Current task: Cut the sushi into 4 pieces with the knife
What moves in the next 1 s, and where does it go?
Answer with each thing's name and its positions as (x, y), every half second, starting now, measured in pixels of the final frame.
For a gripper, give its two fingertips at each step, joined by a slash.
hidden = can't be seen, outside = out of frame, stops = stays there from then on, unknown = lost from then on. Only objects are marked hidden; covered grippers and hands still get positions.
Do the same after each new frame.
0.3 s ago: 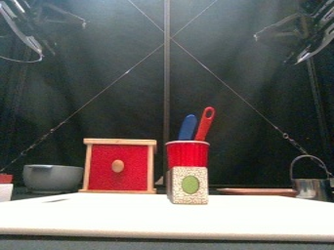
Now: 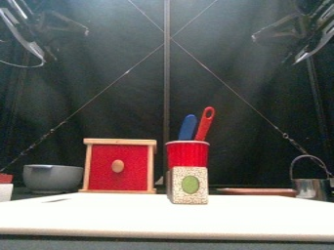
left gripper: (57, 61)/(87, 34) (64, 68)/(97, 48) (63, 72)/(94, 52)
right gripper: (281, 65)/(253, 41) (204, 79)/(201, 76) (200, 115)/(198, 113)

